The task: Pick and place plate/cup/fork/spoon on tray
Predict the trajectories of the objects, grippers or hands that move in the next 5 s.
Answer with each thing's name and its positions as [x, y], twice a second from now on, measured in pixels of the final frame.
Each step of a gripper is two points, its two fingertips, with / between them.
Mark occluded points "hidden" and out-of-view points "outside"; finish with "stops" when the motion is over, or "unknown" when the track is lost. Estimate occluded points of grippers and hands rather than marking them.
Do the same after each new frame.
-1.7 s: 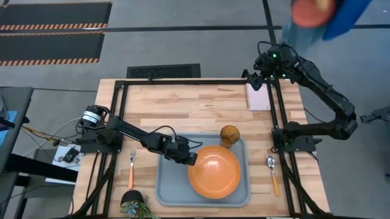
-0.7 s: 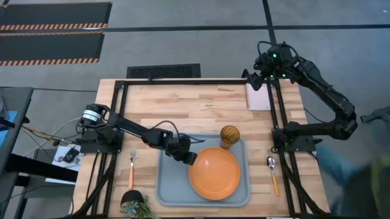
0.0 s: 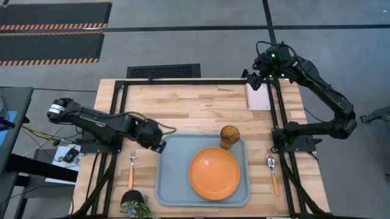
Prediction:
fork with peach handle: [132, 170] [132, 170] [132, 170] [131, 170] [131, 170] [147, 163] [163, 156] [177, 159] [181, 163] [178, 170] [180, 170]
robot's left gripper: [153, 144]/[159, 147] [131, 159]/[141, 161] [127, 165]/[136, 166] [129, 167]/[133, 167] [133, 165]/[133, 165] [142, 155]/[142, 155] [162, 149]/[162, 149] [179, 155]/[179, 155] [181, 159]/[182, 159] [178, 167]/[179, 167] [180, 166]/[182, 166]

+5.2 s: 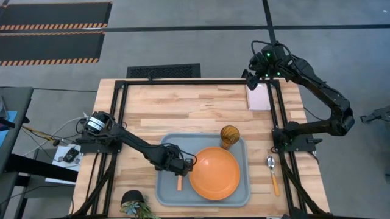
spoon with orange handle: [273, 175] [273, 175] [273, 175] [273, 175] [273, 175] [273, 175] [273, 175] [272, 173] [268, 168] [255, 156] [242, 139]
robot's left gripper: [180, 166]/[182, 166] [177, 163]/[182, 163] [176, 152]/[181, 152] [177, 152]/[182, 153] [176, 152]/[181, 153] [176, 152]/[181, 153] [176, 153]/[181, 155] [176, 153]/[181, 155] [176, 152]/[181, 154] [174, 145]/[179, 147] [173, 137]/[178, 139]
robot's right gripper: [242, 76]/[249, 69] [243, 77]/[249, 70] [260, 117]/[268, 112] [262, 144]/[268, 142] [269, 161]/[278, 156] [267, 176]/[276, 171] [267, 176]/[274, 173] [270, 174]/[270, 174] [269, 167]/[269, 167] [254, 156]/[254, 156] [243, 142]/[244, 142]

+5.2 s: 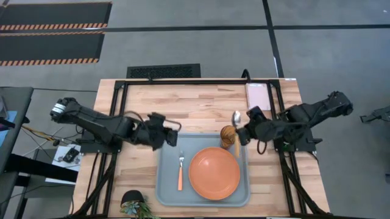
spoon with orange handle: [236, 132] [212, 119] [186, 118] [179, 117] [178, 113] [178, 111] [179, 109] [179, 103] [178, 99] [177, 101] [177, 97]
robot's left gripper: [173, 129]/[177, 131] [181, 109]/[183, 112] [170, 95]/[171, 98] [169, 92]/[169, 93] [172, 86]/[171, 86] [172, 85]/[171, 85] [172, 87]/[171, 87] [171, 91]/[170, 92] [175, 102]/[173, 104] [172, 100]/[172, 102] [178, 107]/[177, 110]
robot's right gripper: [236, 131]/[236, 131] [210, 115]/[210, 115] [182, 115]/[183, 115] [180, 115]/[180, 115] [179, 110]/[179, 110] [179, 109]/[179, 109] [179, 107]/[179, 107] [179, 104]/[179, 104] [178, 96]/[178, 96] [177, 100]/[177, 100] [178, 96]/[178, 96]

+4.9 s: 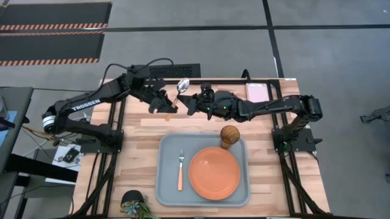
spoon with orange handle: [177, 97] [177, 98] [175, 97] [168, 92] [160, 86] [160, 86] [163, 87] [166, 87] [166, 95] [174, 113] [170, 139]
robot's left gripper: [177, 108]/[176, 111] [179, 106]/[179, 107] [176, 105]/[176, 105] [167, 100]/[167, 100] [156, 81]/[157, 82] [161, 83]/[162, 84] [163, 82]/[163, 82] [164, 83]/[165, 83] [172, 90]/[172, 93] [163, 109]/[165, 118] [139, 93]/[143, 100]
robot's right gripper: [178, 96]/[178, 96] [178, 96]/[178, 96] [179, 98]/[181, 97] [180, 92]/[184, 92] [178, 93]/[182, 95] [179, 81]/[181, 85] [180, 87]/[182, 90] [181, 89]/[182, 90] [182, 90]/[182, 90] [186, 95]/[186, 95] [177, 128]/[177, 128]

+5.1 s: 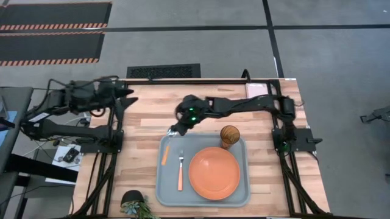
spoon with orange handle: [168, 144] [166, 160] [165, 167] [167, 169] [168, 170] stops
robot's left gripper: [135, 92]/[139, 98] [130, 90]/[134, 96] [130, 91]/[133, 97] [130, 91]/[133, 97] [130, 91]/[133, 97] [129, 90]/[133, 96] [129, 90]/[133, 96] [129, 90]/[133, 96] [129, 90]/[133, 96] [120, 83]/[122, 91] [91, 84]/[89, 93]
robot's right gripper: [174, 130]/[174, 130] [166, 147]/[166, 147] [168, 150]/[168, 150] [168, 152]/[168, 152] [169, 155]/[169, 155] [170, 154]/[170, 153] [170, 154]/[171, 152] [170, 153]/[171, 152] [169, 149]/[170, 148] [176, 122]/[176, 119] [211, 106]/[210, 102]

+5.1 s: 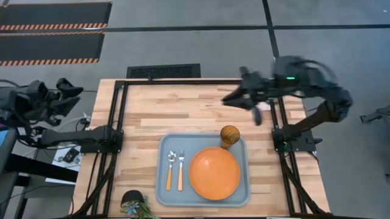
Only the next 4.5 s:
robot's left gripper: [86, 87]/[83, 96] [94, 96]/[91, 105] [107, 102]/[105, 110] [138, 114]/[135, 122] [151, 119]/[148, 124] [151, 120]/[149, 126] [151, 121]/[150, 128] stops
robot's right gripper: [222, 103]/[221, 99] [252, 103]/[252, 100] [254, 113]/[254, 110] [248, 122]/[248, 120] [247, 123]/[247, 120] [244, 126]/[243, 123] [242, 127]/[242, 124] [241, 131]/[241, 129] stops

